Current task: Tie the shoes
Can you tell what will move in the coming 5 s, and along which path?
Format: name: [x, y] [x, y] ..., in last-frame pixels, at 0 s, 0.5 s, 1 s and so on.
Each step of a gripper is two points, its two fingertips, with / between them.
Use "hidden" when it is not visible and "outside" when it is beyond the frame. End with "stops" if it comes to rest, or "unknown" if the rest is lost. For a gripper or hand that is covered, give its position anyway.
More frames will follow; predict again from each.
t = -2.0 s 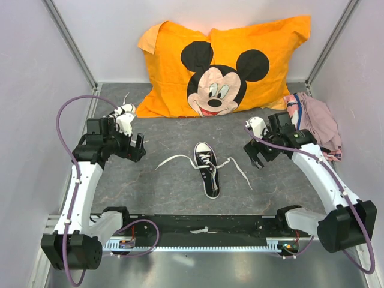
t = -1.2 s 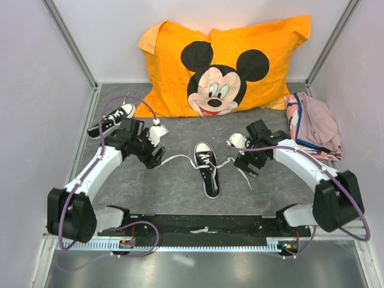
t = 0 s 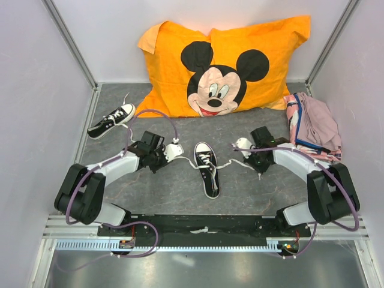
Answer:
white shoelace: [208, 164] [209, 163] [205, 160] [197, 163] [191, 169] [191, 172] [193, 170] [195, 159] [195, 162] stops
robot's left gripper: [162, 165]/[162, 165] [147, 151]/[147, 151] [153, 153]/[153, 153] [155, 173]/[155, 173] [153, 187]/[153, 187] [154, 192]/[154, 192] [156, 181]/[156, 181] [173, 128]/[173, 128] [174, 137]/[174, 137] [171, 140]/[174, 143] [171, 153]/[172, 161]
robot's right gripper: [257, 171]/[257, 171] [269, 163]/[269, 163] [258, 133]/[258, 133] [211, 140]/[211, 140] [170, 158]/[170, 158] [165, 171]/[166, 168] [178, 143]/[184, 135] [216, 143]/[223, 135] [223, 155]/[229, 146] [224, 156]/[229, 147] [224, 158]/[230, 150]

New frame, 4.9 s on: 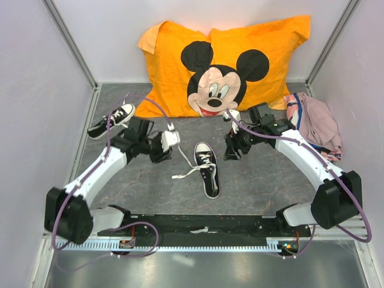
white shoelace: [195, 163] [195, 163] [195, 163] [195, 163] [196, 163] [198, 163] [199, 163] [199, 163] [201, 162] stops
robot's left gripper: [170, 150]/[172, 158] [180, 177]/[178, 183] [182, 174]/[181, 181] [184, 177]/[183, 178] [187, 179]/[187, 179] [197, 173]/[197, 173] [200, 172]/[200, 172] [200, 173]/[200, 173] [201, 173]/[201, 173] [204, 167]/[204, 167] [207, 162]/[207, 162]
robot's right gripper: [224, 158]/[230, 150] [224, 158]/[229, 152] [225, 159]/[229, 154] [224, 159]/[228, 154] [223, 158]/[226, 154] [218, 158]/[221, 155] [211, 164]/[214, 161] [210, 165]/[211, 164] [211, 160]/[211, 160] stops

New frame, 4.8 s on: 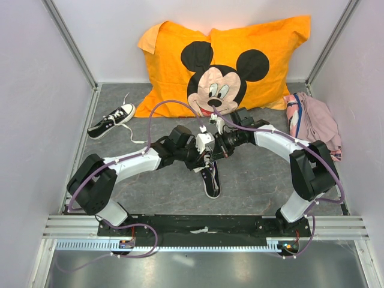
robot's left gripper: [205, 165]/[205, 165] [209, 160]/[209, 160] [211, 160]/[211, 160] [211, 161]/[211, 161] [211, 161]/[211, 161] [211, 161]/[211, 161] [212, 161]/[212, 161] [210, 163]/[211, 164] [193, 160]/[196, 170] [185, 158]/[186, 168] [189, 150]/[188, 161]
robot's right gripper: [211, 160]/[211, 160] [210, 160]/[210, 160] [212, 162]/[213, 161] [218, 156]/[220, 156] [216, 156]/[217, 157] [213, 158]/[214, 159] [212, 159]/[212, 159] [213, 160]/[213, 160] [214, 155]/[214, 155] [216, 152]/[216, 152] [217, 152]/[217, 152]

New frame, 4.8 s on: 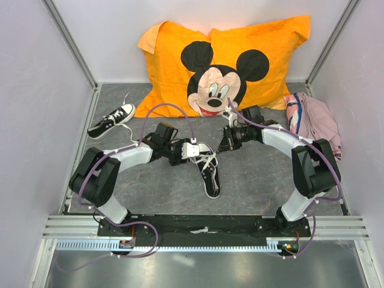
robot's left gripper: [187, 151]/[187, 162] [189, 155]/[189, 157] [180, 169]/[180, 169] [176, 172]/[176, 172] [173, 172]/[173, 172] [167, 175]/[167, 175] [167, 172]/[166, 175] [166, 165]/[164, 174] [163, 173]/[163, 173] [174, 188]/[174, 188] [212, 161]/[212, 161]
robot's right gripper: [217, 152]/[217, 152] [217, 152]/[217, 152] [219, 149]/[219, 149] [224, 146]/[224, 146] [228, 144]/[228, 144] [233, 146]/[233, 146] [235, 144]/[235, 144] [224, 144]/[224, 144] [205, 143]/[205, 143] [192, 152]/[197, 147] [225, 140]/[233, 135]

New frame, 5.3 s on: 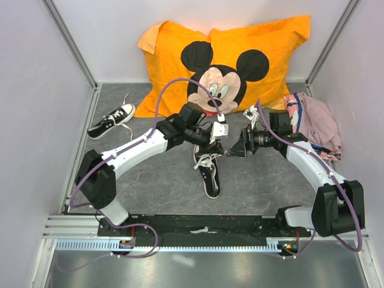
white shoelace: [208, 163] [208, 163] [208, 163] [208, 163] [208, 164] [208, 164] [211, 163] [215, 165] [218, 167] [218, 169] [217, 171]
robot's left gripper: [224, 153]/[224, 153] [225, 152]/[225, 152] [223, 156]/[223, 156] [220, 157]/[220, 157] [218, 159]/[218, 159] [221, 159]/[221, 159] [204, 145]/[204, 155] [192, 153]/[194, 161] [198, 160]/[200, 165] [199, 160]/[199, 160] [192, 152]/[192, 152]
robot's right gripper: [226, 154]/[232, 149] [227, 151]/[228, 150] [226, 153]/[228, 150] [224, 152]/[227, 151] [228, 148]/[230, 150] [220, 151]/[221, 153] [226, 153]/[226, 153] [235, 159]/[235, 159] [239, 160]/[239, 160] [234, 168]/[234, 168] [227, 173]/[227, 173]

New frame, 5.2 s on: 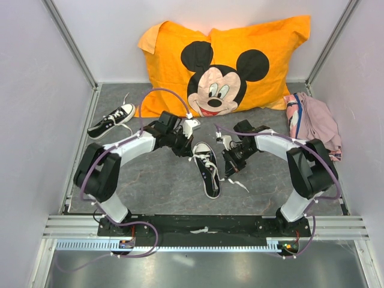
white shoelace: [217, 172] [217, 172] [215, 169] [214, 167] stops
robot's left gripper: [193, 155]/[193, 155] [196, 158]/[196, 158] [188, 154]/[188, 154] [172, 150]/[172, 150] [159, 146]/[159, 146] [157, 151]/[157, 151] [160, 160]/[160, 160] [162, 157]/[164, 158] [152, 128]/[163, 136] [167, 135]/[171, 153] [183, 168]/[182, 174]
robot's right gripper: [225, 178]/[225, 178] [219, 181]/[219, 181] [228, 171]/[228, 171] [246, 167]/[246, 167] [252, 166]/[252, 166] [255, 167]/[255, 167] [250, 169]/[250, 169] [244, 168]/[247, 165] [245, 141]/[257, 129] [242, 147]/[250, 129] [247, 168]/[253, 151]

